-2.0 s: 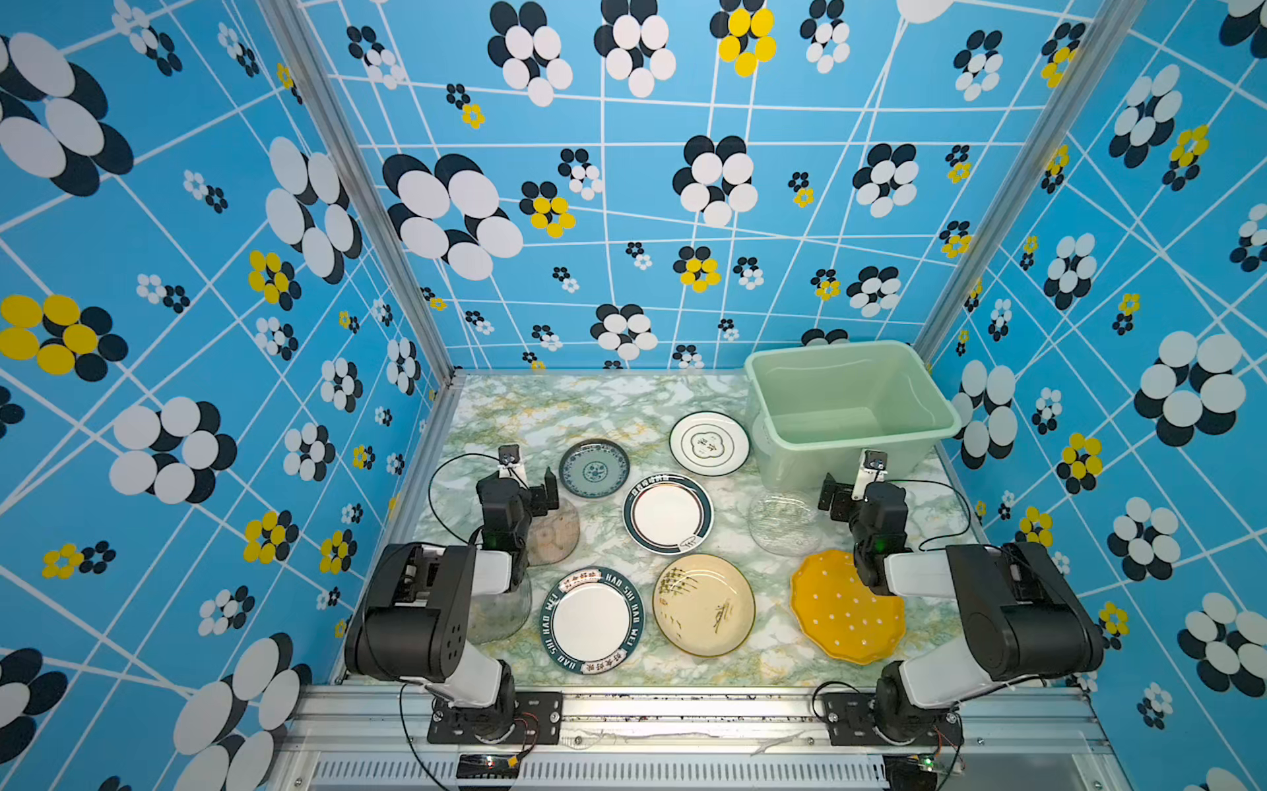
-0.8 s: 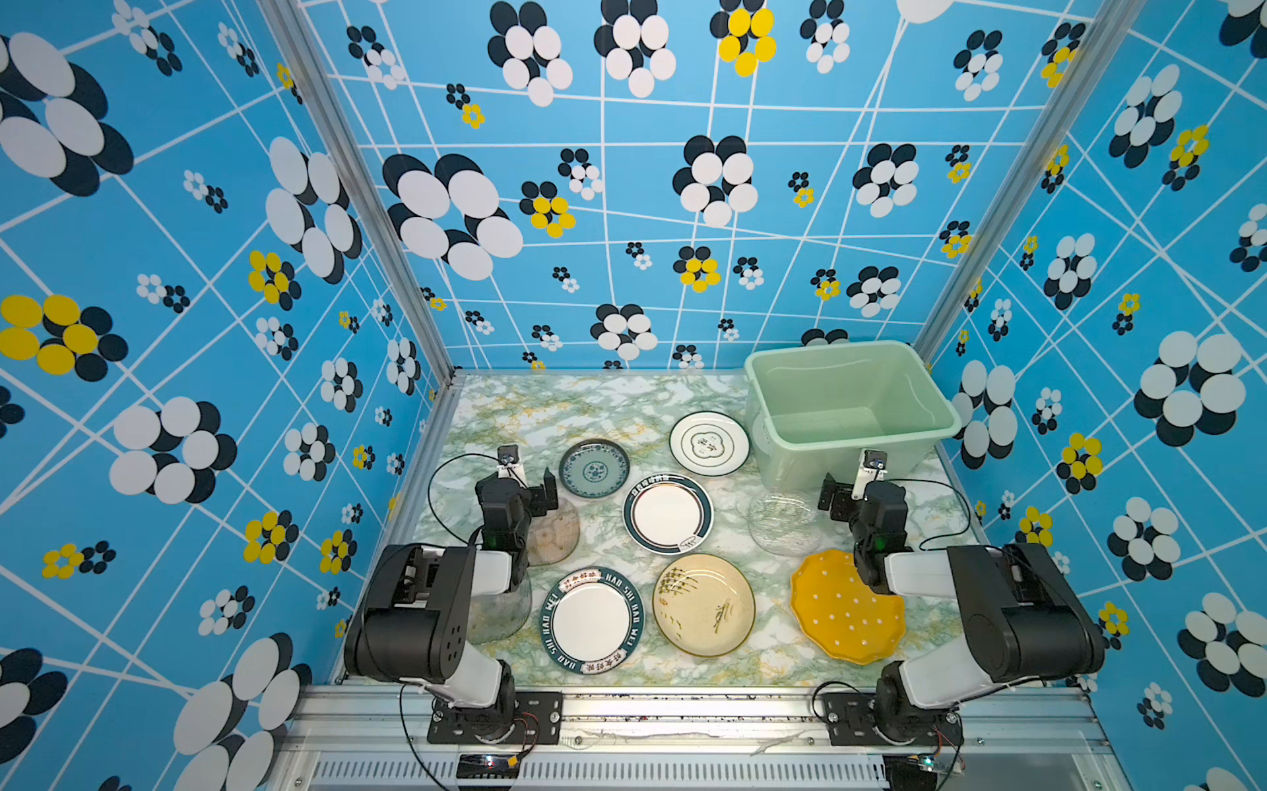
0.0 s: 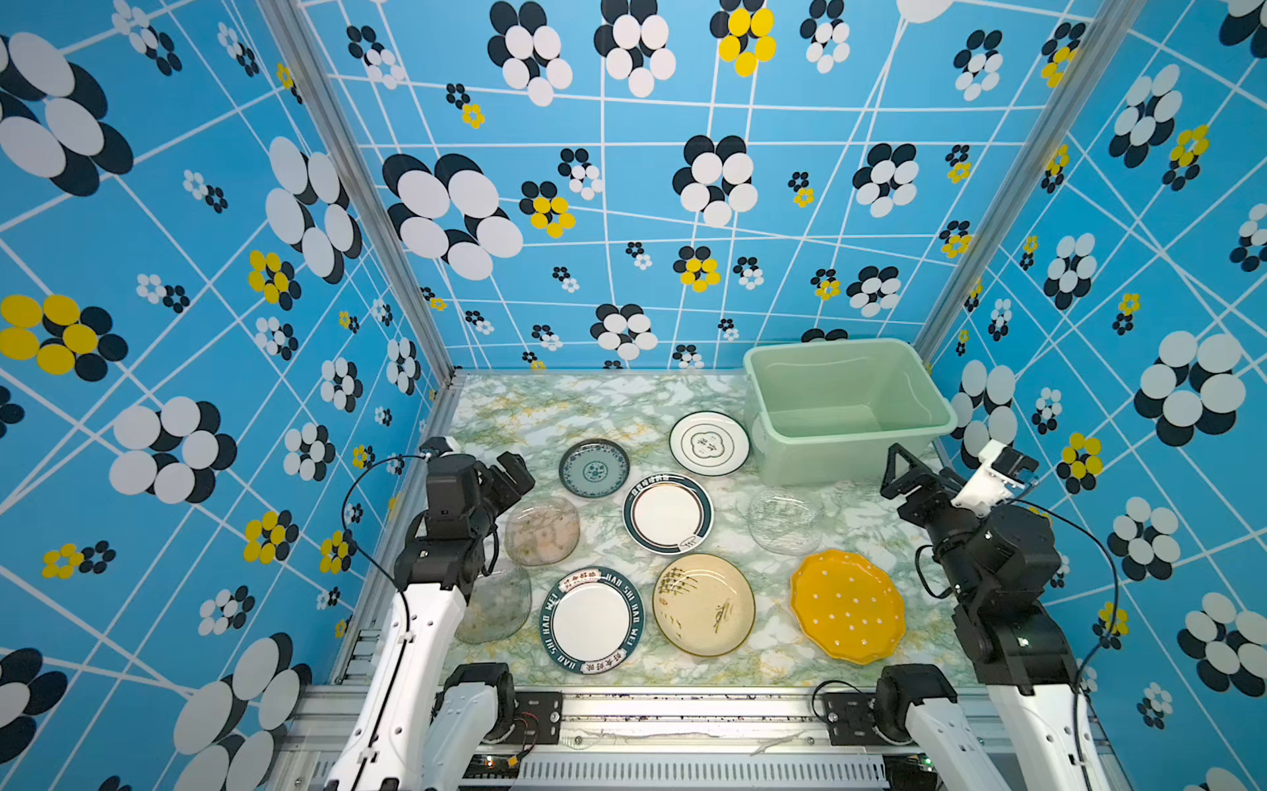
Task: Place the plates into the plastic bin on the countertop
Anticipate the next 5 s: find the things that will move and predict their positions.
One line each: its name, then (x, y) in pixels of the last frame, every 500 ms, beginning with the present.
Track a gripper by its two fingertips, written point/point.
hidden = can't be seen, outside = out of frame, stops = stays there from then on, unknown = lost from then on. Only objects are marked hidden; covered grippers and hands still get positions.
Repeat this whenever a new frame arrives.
robot's left gripper: (478, 490)/(520, 458) (585, 504)/(630, 487) (705, 572)/(757, 566) (766, 584)/(820, 575) (779, 595)/(829, 581) (790, 600)/(840, 580) (777, 605)/(828, 592) (777, 605)/(828, 596) (777, 606)/(828, 597) (791, 604)/(835, 595) (795, 604)/(834, 595)
robot's right gripper: (893, 446)/(940, 469) (877, 492)/(930, 522) (865, 554)/(924, 585) (874, 576)/(925, 621) (875, 558)/(924, 598) (877, 535)/(924, 575) (875, 556)/(917, 602) (883, 564)/(919, 610) (880, 570)/(913, 616) stops

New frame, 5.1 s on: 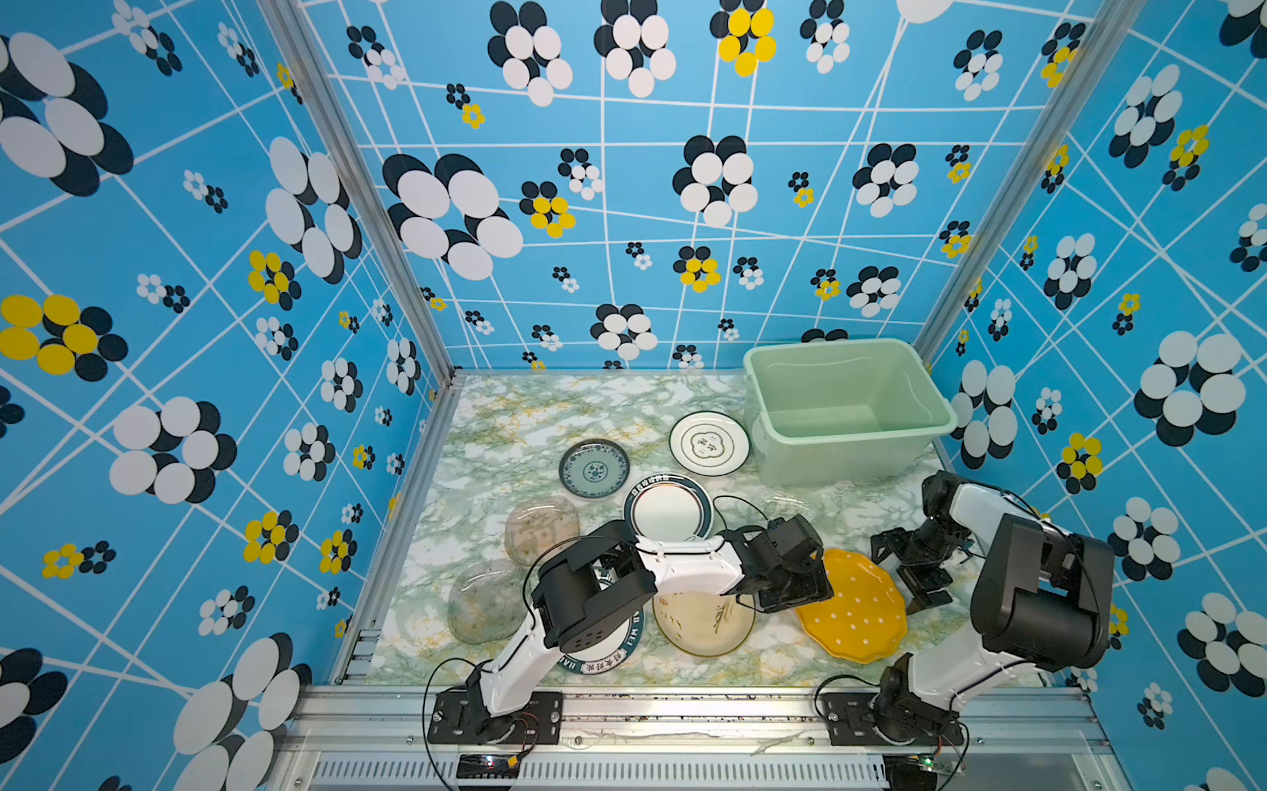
yellow polka-dot plate: (849, 605) (853, 603) (855, 599) (855, 596) (854, 593) (822, 570) (743, 484) (696, 433) (708, 413) (711, 410) (717, 408)
robot's left gripper: (797, 604)/(834, 594) (802, 601)/(837, 590) (810, 601)/(840, 592) (836, 593)/(855, 587) (835, 595)/(845, 591) (810, 590)/(822, 588) (699, 475)/(709, 471) (680, 442)/(686, 433) (690, 426)/(693, 415) (696, 429)/(700, 419) (701, 426)/(704, 415)
robot's right gripper: (875, 566)/(906, 613) (876, 566)/(908, 612) (876, 565)/(909, 611) (869, 559)/(899, 606) (869, 557)/(899, 604) (896, 509)/(929, 557) (886, 463)/(923, 509) (822, 417)/(838, 455) (772, 428)/(782, 461) (741, 419)/(743, 439) (740, 416)/(740, 427)

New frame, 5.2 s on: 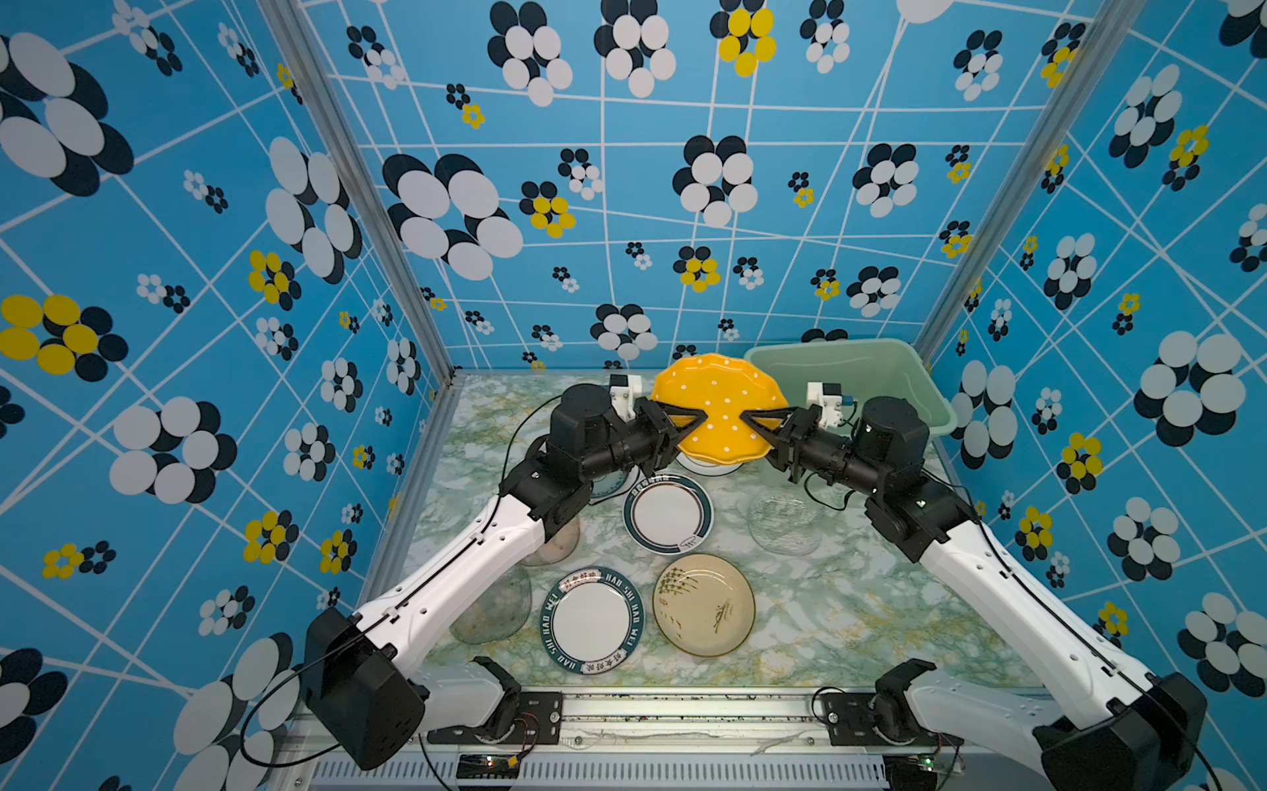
yellow polka-dot plate: (719, 407) (736, 411) (788, 394) (808, 390) (818, 390) (818, 394) (818, 409) (818, 422) (818, 435) (814, 446) (811, 446)
clear glass plate: (784, 524) (784, 524) (784, 524) (784, 524) (784, 524) (784, 524) (784, 526) (786, 537) (787, 549) stops
robot's left gripper: (703, 425)/(707, 414) (702, 438)/(715, 405) (684, 424)/(706, 389) (672, 424)/(703, 395) (671, 425)/(701, 396) (665, 427)/(694, 397) (659, 437)/(687, 406) (655, 439)/(682, 408) (657, 452)/(686, 420) (693, 448)/(725, 417) (729, 442)/(763, 413)
robot's right gripper: (741, 415)/(742, 425) (751, 416)/(753, 425) (809, 400)/(812, 409) (844, 377)/(849, 385) (839, 385)/(846, 391) (837, 389)/(844, 393) (836, 407)/(844, 411) (843, 434)/(852, 439) (840, 446)/(849, 451) (824, 448)/(832, 451) (819, 446)/(827, 448)

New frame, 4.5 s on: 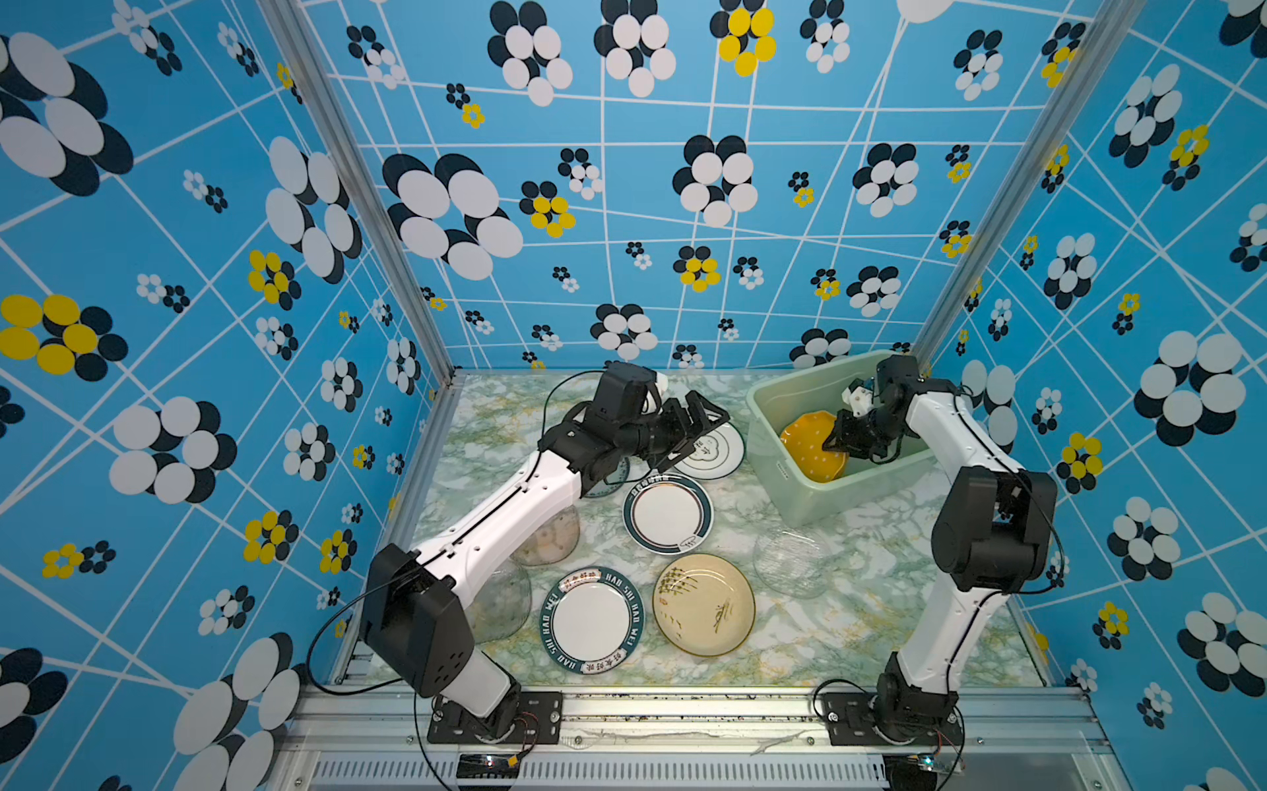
yellow polka-dot plate: (814, 447) (811, 446) (808, 445) (808, 450) (808, 455) (807, 459) (807, 464) (806, 469) stops
robot's left gripper: (695, 447)/(728, 417) (732, 442)/(766, 414) (763, 440)/(794, 416) (770, 442)/(791, 428) (769, 442)/(788, 431) (767, 443)/(787, 431) (767, 445)/(790, 432) (769, 446)/(794, 433) (760, 444)/(800, 428) (709, 449)/(758, 440) (614, 482)/(664, 478)
robot's right gripper: (824, 447)/(832, 450) (818, 446)/(826, 448) (818, 446)/(826, 449) (818, 452)/(827, 455) (819, 464)/(827, 468) (819, 467)/(832, 475) (818, 479)/(840, 492) (829, 495)/(860, 508) (832, 476)/(878, 494) (861, 435)/(911, 459) (805, 479)/(840, 505)

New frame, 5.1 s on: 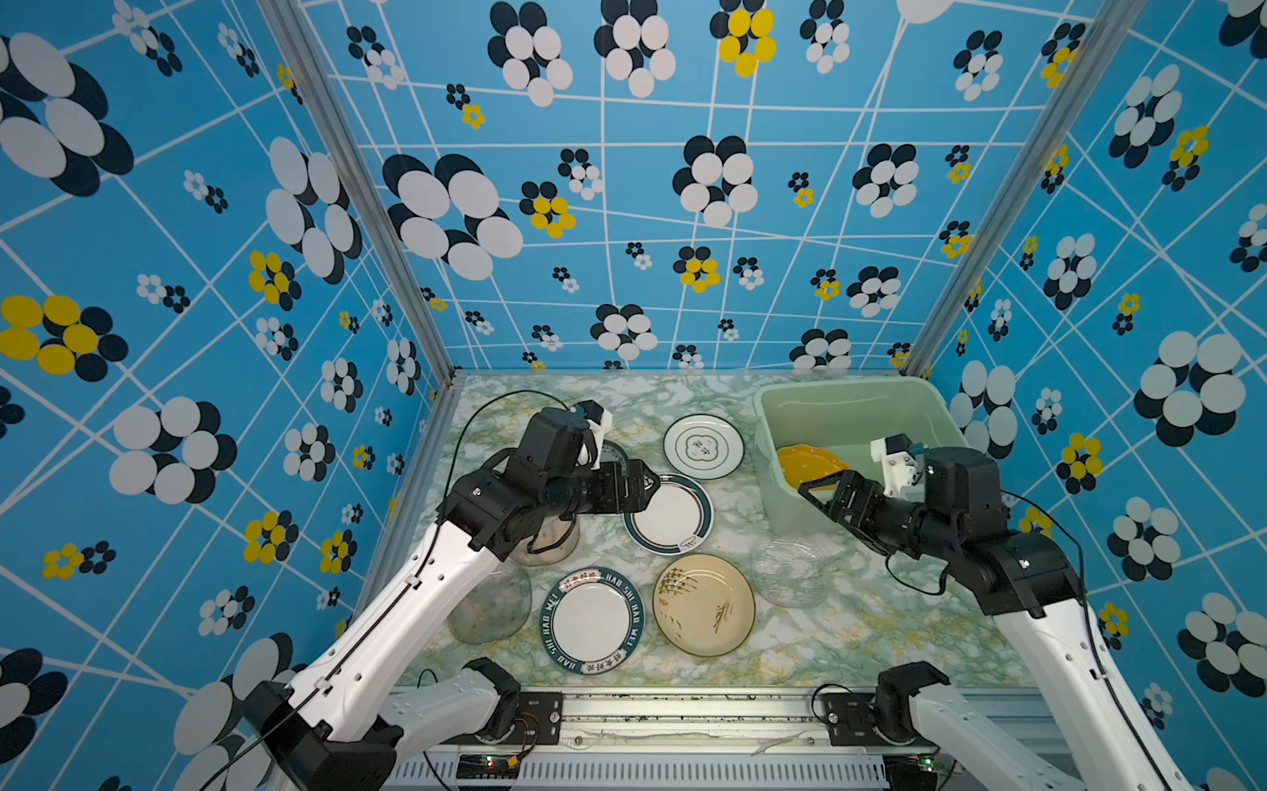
robot's left gripper: (609, 485)/(659, 482) (549, 552)/(601, 532) (530, 617)/(578, 575) (534, 644)/(572, 593) (540, 654)/(573, 601) (545, 654)/(576, 601) stops
robot's right gripper: (801, 487)/(835, 513) (736, 539)/(772, 552) (629, 541)/(666, 537) (609, 569)/(641, 563) (602, 574)/(634, 568) (598, 573)/(631, 568) (595, 574)/(628, 570) (594, 579)/(624, 576) stops

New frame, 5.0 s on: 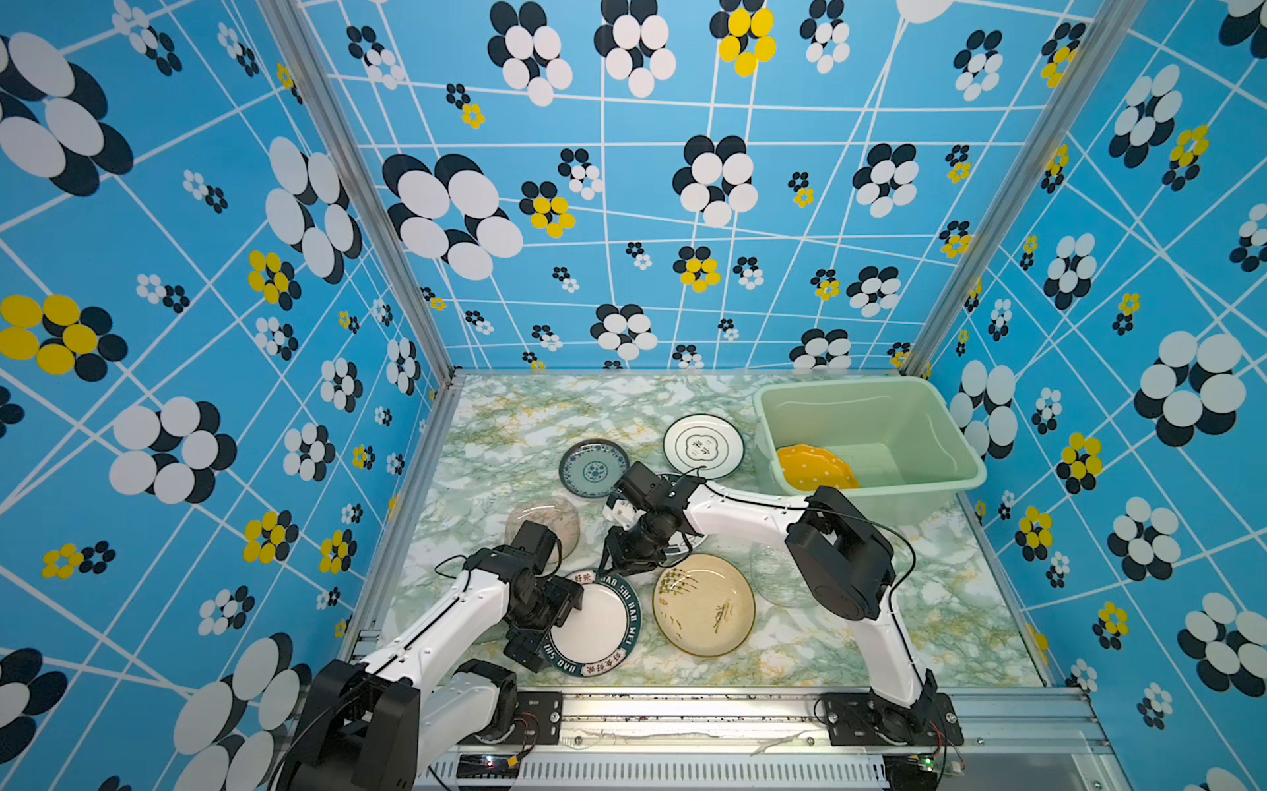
white plate with lettered green rim: (590, 623) (590, 623) (592, 620) (599, 610) (582, 611) (579, 607) (609, 576) (676, 502) (772, 436) (826, 428) (830, 455)
robot's left gripper: (551, 663)/(579, 610) (556, 668)/(583, 614) (546, 650)/(577, 603) (551, 621)/(578, 580) (561, 607)/(586, 566) (562, 605)/(586, 563) (553, 563)/(584, 521) (547, 491)/(593, 476) (608, 456)/(657, 486) (699, 458)/(741, 504) (721, 460)/(761, 507)
robot's right gripper: (598, 577)/(614, 577) (594, 575)/(609, 576) (604, 588)/(623, 583) (606, 599)/(624, 596) (593, 591)/(601, 591) (599, 588)/(601, 588) (630, 554)/(632, 554) (700, 497)/(702, 498) (801, 432)/(802, 433) (867, 421)/(869, 422) (855, 456)/(857, 457)

